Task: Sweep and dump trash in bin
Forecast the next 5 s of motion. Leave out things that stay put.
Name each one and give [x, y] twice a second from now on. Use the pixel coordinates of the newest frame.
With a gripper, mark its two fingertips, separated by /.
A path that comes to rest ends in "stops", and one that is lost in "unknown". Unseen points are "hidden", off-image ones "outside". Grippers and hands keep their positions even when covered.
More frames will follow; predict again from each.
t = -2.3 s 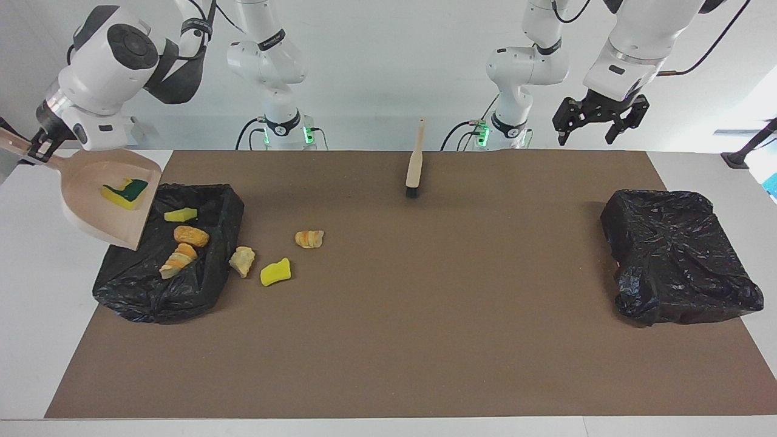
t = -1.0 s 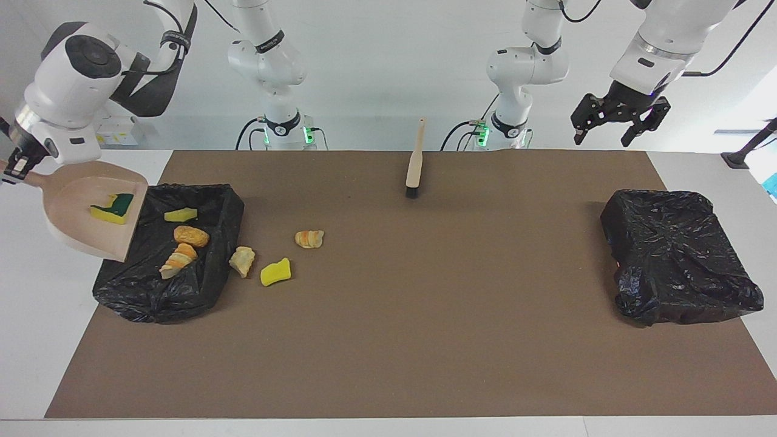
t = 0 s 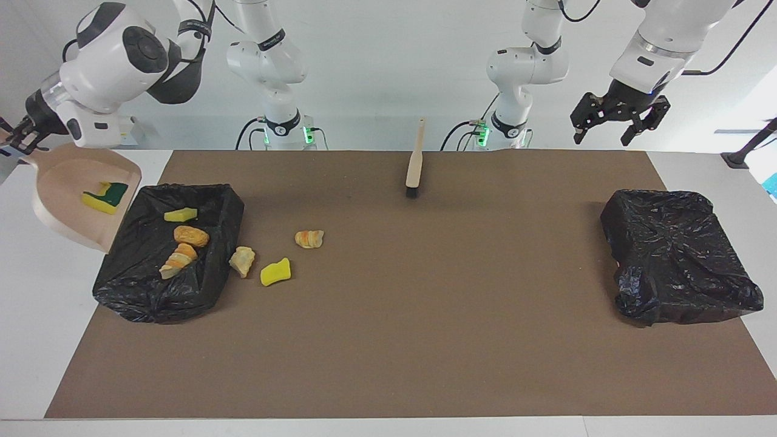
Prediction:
beige dustpan: [80, 192] [92, 197] [103, 208] [145, 205] [217, 222] [290, 235] [357, 249] [399, 269] [409, 283] stops
yellow and green sponge: [104, 197] [132, 210] [160, 228] hidden [165, 231] stops
robot's left gripper: [580, 141]/[624, 142] [579, 140]/[623, 142] [578, 140]/[622, 142] [578, 140]/[622, 142] [581, 141]/[624, 142] [582, 141]/[626, 142] [582, 141]/[625, 142] [583, 141]/[626, 142] [582, 141]/[625, 142] [580, 141]/[624, 142] [553, 152]/[595, 154]
robot's right gripper: [3, 151]/[11, 140] [25, 147]/[32, 136] [34, 174]/[41, 164] [82, 167]/[93, 158] [166, 180]/[178, 174] [263, 185]/[276, 182] [351, 198]/[363, 198] [399, 227]/[410, 227] [395, 237]/[419, 237] [387, 219]/[421, 219] [379, 174]/[412, 175]

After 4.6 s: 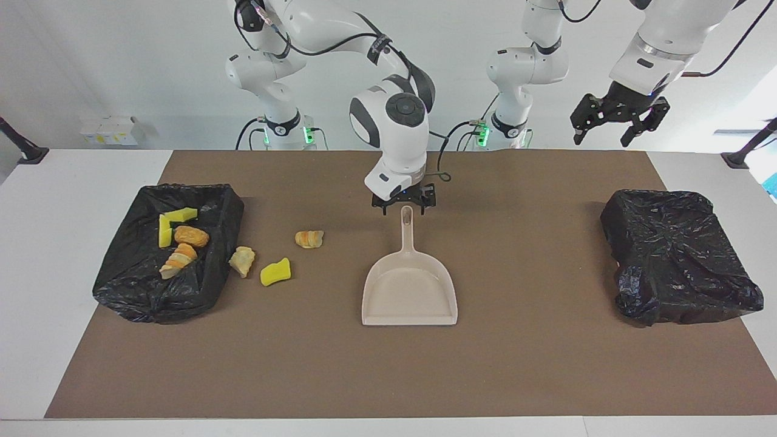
beige hand brush: hidden [415, 163] [415, 163] [415, 163] [415, 163] hidden hidden [408, 163] [395, 167] [370, 178] [325, 196]
robot's left gripper: [580, 141]/[623, 143] [548, 155]/[591, 158] [494, 181]/[534, 183] [449, 206]/[486, 207] [410, 217]/[445, 216] [402, 229]/[435, 228] [398, 231]/[430, 230] [398, 231]/[430, 230] [398, 231]/[421, 231] [403, 231]/[414, 232] [405, 230]/[416, 232]
robot's right gripper: [386, 214]/[420, 214] [379, 170]/[412, 172] [387, 145]/[418, 148] [391, 135]/[421, 140] [400, 135]/[427, 139] [406, 137]/[432, 140] [410, 141]/[427, 142] [413, 143]/[420, 144] [398, 143]/[406, 144] [379, 148]/[387, 149] [335, 164]/[343, 165]

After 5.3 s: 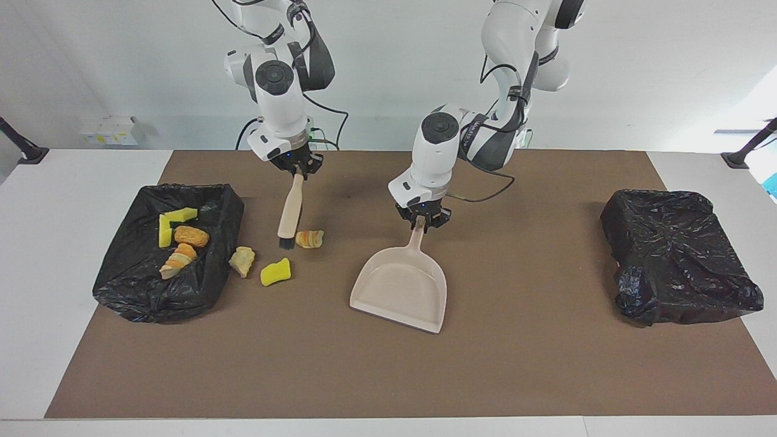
beige dustpan: [402, 282] [399, 273] [402, 257] [410, 250] stops
beige hand brush: [291, 209] [253, 226] [232, 236] [258, 241] [292, 239] [278, 239] [236, 243] [233, 248] [257, 247] [311, 243] [365, 236]
yellow sponge: [276, 272] [276, 272] [276, 272] [289, 268] [317, 260] [326, 257] [328, 256] [328, 256] [330, 256] [338, 256] [393, 249]
small croissant: [310, 239] [310, 239] [310, 239] [310, 239] [311, 239] [319, 236] [321, 235] [321, 235] [323, 235] [331, 232] [342, 225]
pale bread chunk: [243, 260] [243, 260] [243, 260] [242, 260] [240, 260] [241, 261] [242, 261] [242, 261] [263, 259] [318, 253] [378, 248]
robot's left gripper: [413, 229]/[424, 232] [429, 222]/[439, 228] [445, 217]/[452, 225] [458, 215]/[464, 224] stops
robot's right gripper: [298, 176]/[307, 177] [256, 192]/[266, 194] [237, 204]/[246, 206] [250, 211]/[259, 213] [299, 207]/[308, 207] [288, 201]/[297, 202] [236, 206]/[245, 209] [234, 213]/[244, 216] [256, 216]/[265, 217] [308, 211]/[317, 212] [362, 205]/[371, 205]

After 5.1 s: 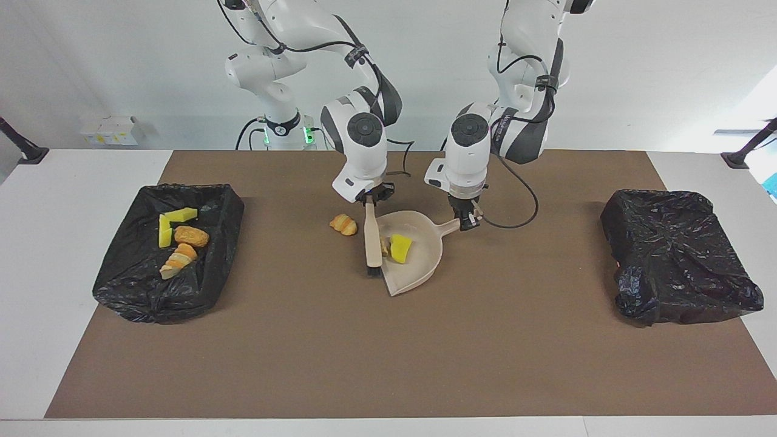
beige dustpan: [412, 248] [412, 248] [412, 247] [413, 245] [415, 241] [416, 232] [419, 231] [448, 241] [502, 247] [584, 237] [653, 218]
beige hand brush: [371, 235] [376, 217] [337, 199] [324, 198] [344, 208] [389, 219] [372, 202] [378, 183] [407, 178] [416, 178] [415, 178]
yellow sponge: [401, 248] [421, 244] [422, 244] [423, 244] [426, 240] [428, 232] [427, 234] [458, 246] [515, 253] [599, 242] [669, 224]
small croissant: [344, 225] [344, 225] [344, 225] [344, 225] [359, 225] [401, 227] [400, 225] [429, 235] [481, 241] [556, 231] [620, 213]
pale bread chunk: [385, 248] [402, 239] [402, 239] [405, 238] [410, 233] [419, 222] [422, 221] [452, 232] [506, 238] [584, 227] [652, 210]
robot's left gripper: [458, 221]/[463, 230] [458, 221]/[463, 230] [458, 222]/[463, 230] [462, 224]/[466, 232] [466, 220]/[469, 229] [464, 212]/[468, 220] [466, 212]/[469, 221] [494, 222]/[498, 231] [559, 229]/[564, 239] [641, 209]/[649, 219] [719, 188]/[729, 197]
robot's right gripper: [367, 204]/[375, 204] [370, 185]/[379, 185] [341, 163]/[349, 165] [329, 159]/[336, 161] [348, 180]/[356, 182] [393, 186]/[401, 187] [376, 165]/[384, 166] [364, 144]/[373, 144] [402, 146]/[410, 145] [410, 157]/[419, 156] [391, 147]/[420, 148]

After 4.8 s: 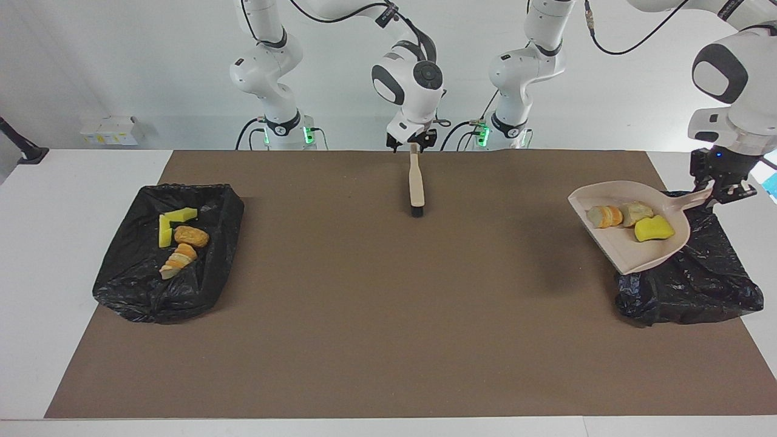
beige dustpan: [637, 222] [687, 210] [738, 212] [757, 205] [766, 199] [756, 196] [763, 192] [769, 192] [764, 192] [719, 200] [627, 198]
yellow sponge: [653, 228] [705, 215] [749, 214] [745, 209] [736, 205] [716, 205] [700, 223] [697, 248] stops
small croissant: [605, 216] [653, 205] [695, 210] [676, 229] [663, 242] stops
pale bread chunk: [636, 214] [687, 200] [732, 198] [709, 215] [695, 229] [688, 226] [687, 226] [688, 226] [688, 226] hidden [688, 226]
robot's left gripper: [700, 193]/[710, 203] [758, 174]/[770, 184] outside outside outside outside outside outside outside outside [685, 141]/[697, 149]
robot's right gripper: [396, 151]/[420, 151] [375, 142]/[407, 141] [343, 155]/[379, 150] [286, 176]/[323, 166] [228, 184]/[268, 174] [178, 184]/[219, 178] [142, 189]/[186, 185] [179, 177]/[223, 178] [188, 172]/[231, 174] [181, 158]/[225, 158] [182, 152]/[226, 152]

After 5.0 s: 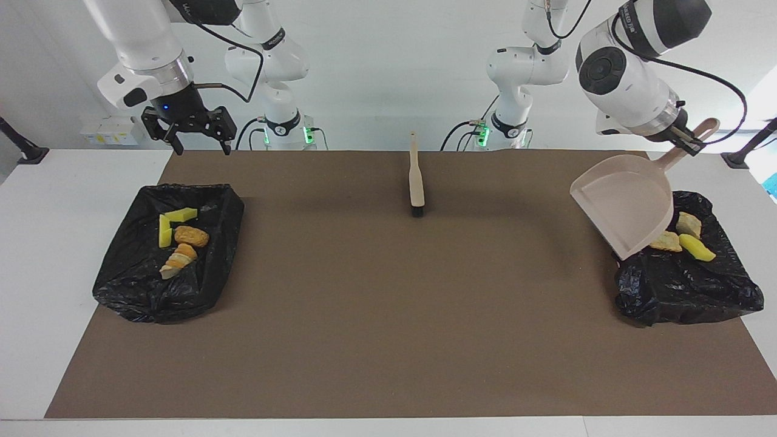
beige dustpan: [629, 198] [565, 201] [516, 211] [476, 230] [449, 256] [434, 276] [428, 290] [425, 297] [424, 300] stops
robot's left gripper: [687, 140]/[699, 149] [614, 150]/[624, 158] [561, 159]/[572, 166] [507, 176]/[518, 181] [461, 204]/[473, 207] [431, 221]/[442, 222] [420, 235]/[431, 236] [412, 244]/[423, 244] [412, 246]/[423, 246] stops

